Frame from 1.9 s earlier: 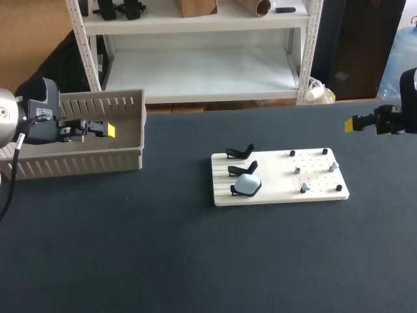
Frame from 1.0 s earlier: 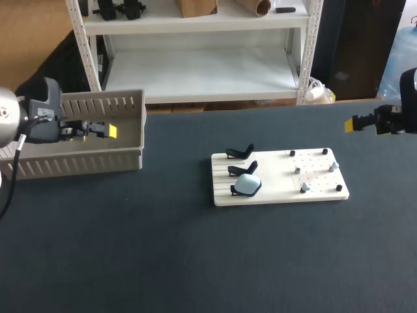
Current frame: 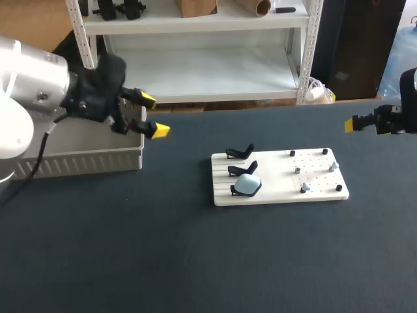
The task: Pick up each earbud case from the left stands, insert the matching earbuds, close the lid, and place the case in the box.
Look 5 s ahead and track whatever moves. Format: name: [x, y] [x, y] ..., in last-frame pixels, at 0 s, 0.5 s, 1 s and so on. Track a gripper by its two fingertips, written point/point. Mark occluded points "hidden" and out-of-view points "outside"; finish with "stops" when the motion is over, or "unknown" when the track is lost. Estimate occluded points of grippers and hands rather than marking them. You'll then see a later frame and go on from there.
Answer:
light blue earbud case: [248, 185] [248, 185] [248, 185] [248, 185] [248, 185] [248, 185] [248, 185] [248, 185] [248, 185] [247, 175] [245, 164]
robot's left gripper: [156, 105]/[167, 130] [185, 128]/[185, 157] [210, 147]/[211, 177] [225, 168]/[224, 193] [231, 177]/[231, 191] [236, 176]/[236, 191] [241, 177]/[241, 191] [244, 179]/[244, 191] [245, 181]/[245, 191] [243, 178]/[243, 185] [244, 153]/[243, 161]

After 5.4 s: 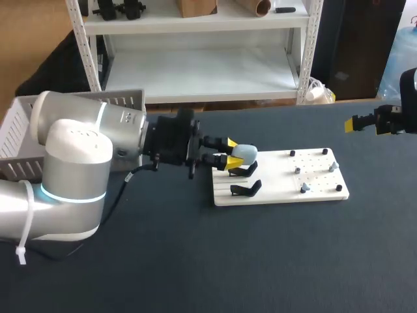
light blue earbud case: [244, 155] [244, 155] [246, 152] [249, 153] stops
robot's left gripper: [242, 152]/[242, 160] [242, 152]/[242, 160] [245, 149]/[245, 158] [248, 151]/[248, 159] [252, 151]/[251, 159] stops
robot's right gripper: [348, 128]/[377, 131] [348, 128]/[377, 131] [348, 128]/[377, 131] [341, 133]/[368, 131] [328, 151]/[355, 142] [301, 162]/[329, 153] [274, 169]/[304, 159] [259, 168]/[290, 160] [256, 163]/[286, 157] [256, 159]/[287, 154] [256, 154]/[288, 149]

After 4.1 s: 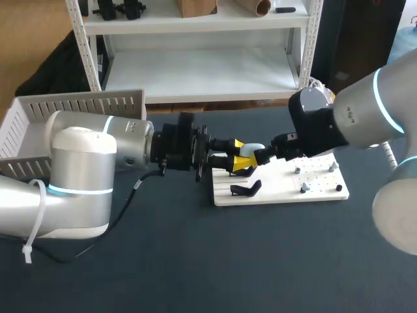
robot's right gripper: [255, 163]/[286, 157] [257, 159]/[287, 154] [256, 150]/[287, 145] [277, 126]/[307, 116] [319, 136]/[352, 120] [332, 155]/[367, 137] [334, 166]/[361, 154] [332, 170]/[348, 161] [331, 172]/[346, 164] stops

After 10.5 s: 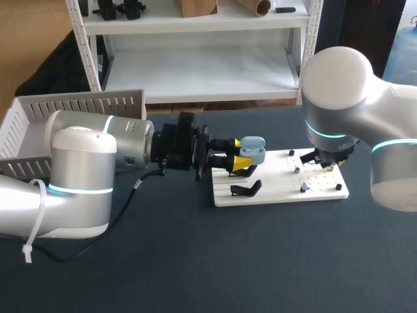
light blue earbud: [333, 164] [336, 157] [329, 155] [323, 154] [300, 154] [286, 148] [279, 144] [272, 141] [266, 140] [265, 144] [259, 147]
robot's right gripper: [331, 164]/[338, 162] [335, 157]/[342, 154] [334, 160]/[340, 157] [319, 154]/[326, 151] [294, 154]/[301, 150] [286, 147]/[294, 145] [272, 147]/[280, 146] [272, 140]/[280, 140] [267, 140]/[274, 142] [269, 144]/[276, 147] [259, 145]/[265, 148]

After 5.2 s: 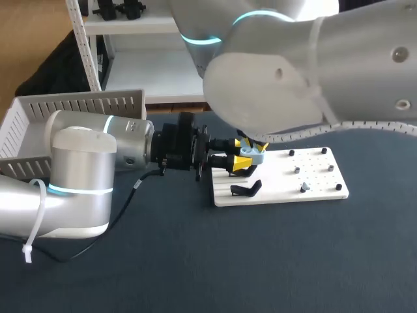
light blue earbud case: [252, 151] [252, 151] [252, 151] [252, 151] [252, 151] [252, 151] [252, 151] [252, 151] [253, 149] [260, 144] [270, 140]
light blue earbud: [255, 147] [256, 149] [256, 149] [255, 149] [256, 150] [256, 150] [256, 151] [256, 151] [257, 149] [265, 144] [276, 140]
robot's left gripper: [251, 151]/[251, 159] [251, 151]/[251, 159] [251, 151]/[251, 159] [251, 151]/[251, 159] [251, 151]/[251, 159] [251, 151]/[251, 160] [252, 152]/[251, 160] [251, 151]/[250, 159] [251, 151]/[251, 159] [260, 140]/[259, 149] [269, 141]/[270, 150]
robot's right gripper: [257, 147]/[264, 150] [258, 147]/[264, 151] [258, 145]/[264, 149] [258, 146]/[264, 149] [258, 146]/[264, 149] [259, 147]/[265, 150] [260, 148]/[266, 151] [254, 144]/[268, 152] [258, 127]/[271, 134] [306, 120]/[322, 128] [322, 120]/[338, 129]

